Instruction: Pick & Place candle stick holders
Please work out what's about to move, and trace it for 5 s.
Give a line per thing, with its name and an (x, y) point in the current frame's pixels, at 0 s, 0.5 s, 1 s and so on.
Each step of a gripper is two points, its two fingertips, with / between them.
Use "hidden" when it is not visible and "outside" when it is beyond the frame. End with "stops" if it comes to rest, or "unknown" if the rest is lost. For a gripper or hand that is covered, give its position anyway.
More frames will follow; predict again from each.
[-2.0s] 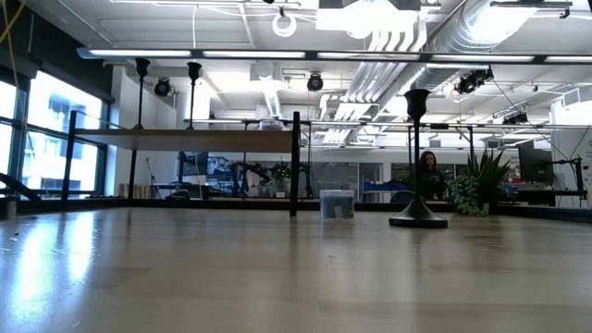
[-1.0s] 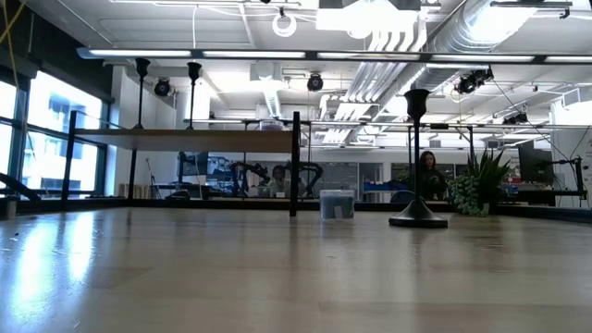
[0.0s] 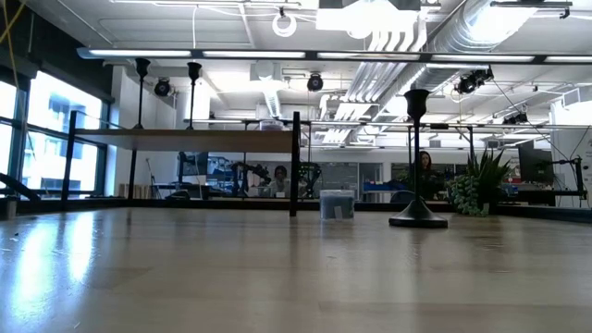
yellow candle in glass jar: hidden hidden (239, 10) (245, 52) (253, 80) (261, 109) (260, 113) (259, 118) (257, 121) stops
robot's left gripper: outside outside (237, 21)/(259, 12) (240, 69)/(262, 62) (247, 93)/(268, 88) (256, 121)/(277, 117) (254, 125)/(274, 122) (254, 127)/(274, 124) (254, 130)/(275, 127) (255, 134)/(276, 131) (256, 136)/(277, 133)

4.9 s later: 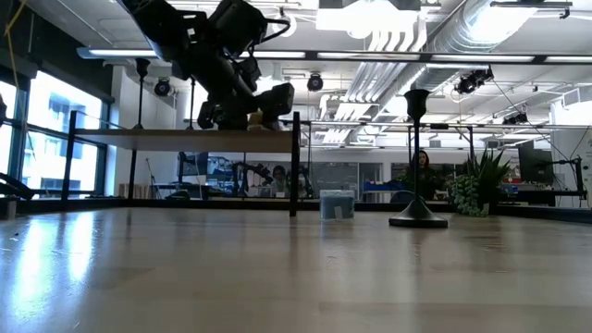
robot's left gripper: (256, 135)/(277, 131) (257, 139)/(280, 136) (255, 137)/(287, 134) (242, 118)/(275, 118) (236, 60)/(264, 43) outside outside outside outside outside outside
robot's right gripper: outside outside outside outside outside outside outside/(490, 21) (433, 102)/(447, 121) (417, 142)/(431, 152) (395, 162)/(410, 169) (393, 165)/(401, 170)

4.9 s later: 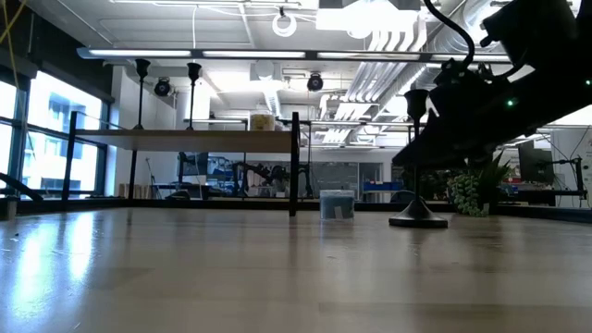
black candlestick holder: (417, 159) (393, 116) (370, 74) (342, 35) (297, 9) hidden hidden hidden hidden hidden hidden
robot's right gripper: (392, 164)/(402, 170) (395, 168)/(397, 169) (370, 126)/(370, 126) (321, 18)/(321, 18) outside outside outside outside outside outside outside

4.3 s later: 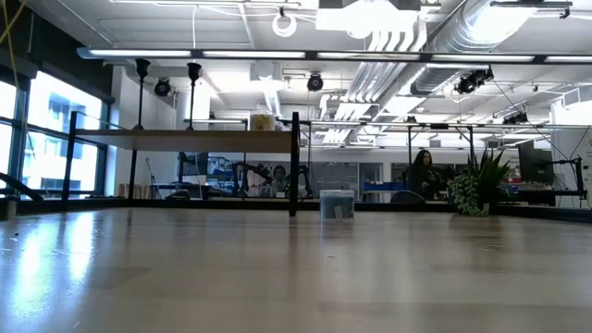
black candlestick holder: hidden hidden hidden hidden hidden hidden (179, 13) (160, 26) (151, 40) (142, 54) (139, 64)
robot's left gripper: outside outside outside outside outside outside outside (168, 11)/(171, 11) (149, 30)/(152, 30) (143, 46)/(146, 46) (143, 50)/(145, 50)

